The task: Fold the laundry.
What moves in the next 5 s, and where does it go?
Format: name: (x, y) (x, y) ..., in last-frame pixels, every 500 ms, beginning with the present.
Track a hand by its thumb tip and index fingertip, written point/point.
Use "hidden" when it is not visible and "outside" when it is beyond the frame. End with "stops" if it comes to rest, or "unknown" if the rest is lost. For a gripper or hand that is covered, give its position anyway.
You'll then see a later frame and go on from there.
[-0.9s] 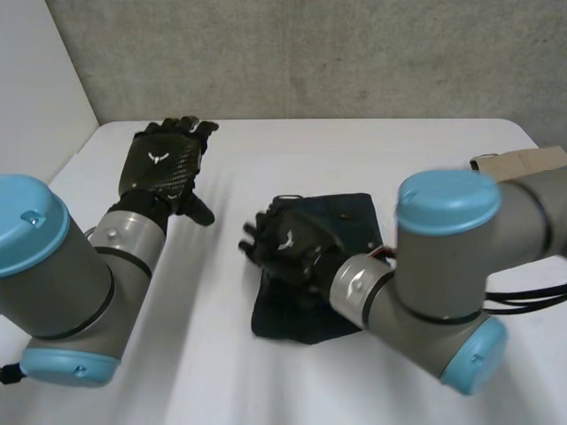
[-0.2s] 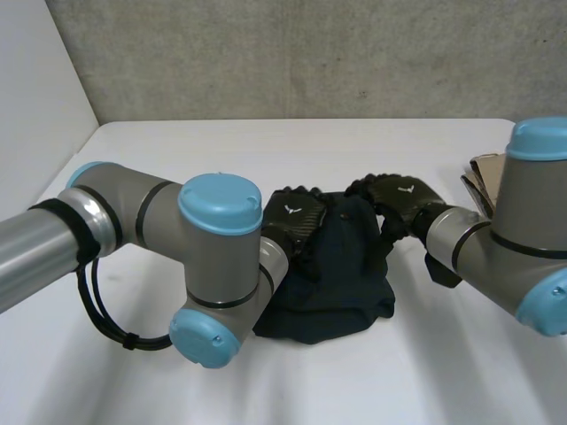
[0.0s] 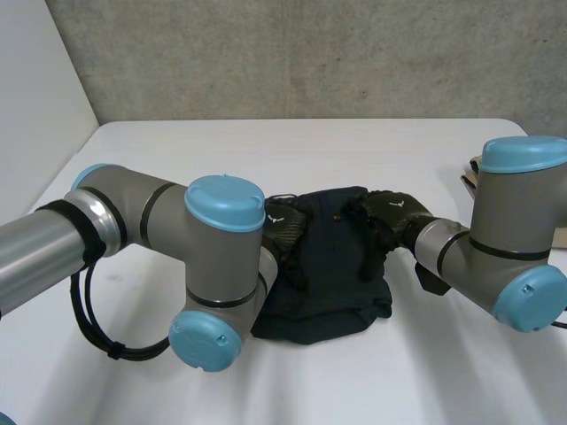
dark navy folded shorts: (322, 266) (315, 270) (315, 270) (315, 270) (314, 268) (319, 256) (376, 200) (501, 134) (532, 161) (529, 176) (528, 178)
left black robot hand: (302, 286)/(310, 212) (277, 296)/(287, 227) (276, 250)/(307, 165) (282, 255)/(323, 146) (284, 256)/(327, 137) (282, 252)/(324, 136) (279, 249)/(321, 135) (279, 246)/(319, 133) (281, 250)/(322, 138) stops
right black robot hand: (366, 277)/(345, 209) (359, 282)/(336, 228) (381, 247)/(361, 168) (347, 319)/(320, 237) (335, 333)/(303, 260) (338, 301)/(310, 246) (393, 221)/(372, 174) (525, 142)/(508, 87) outside outside outside

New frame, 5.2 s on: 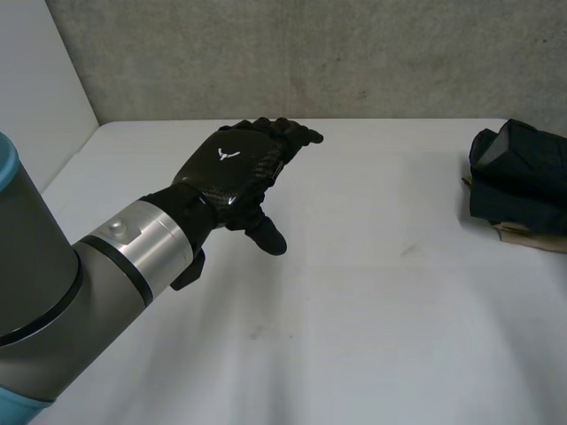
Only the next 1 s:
dark navy folded shorts: (528, 178) (533, 162) (534, 174)

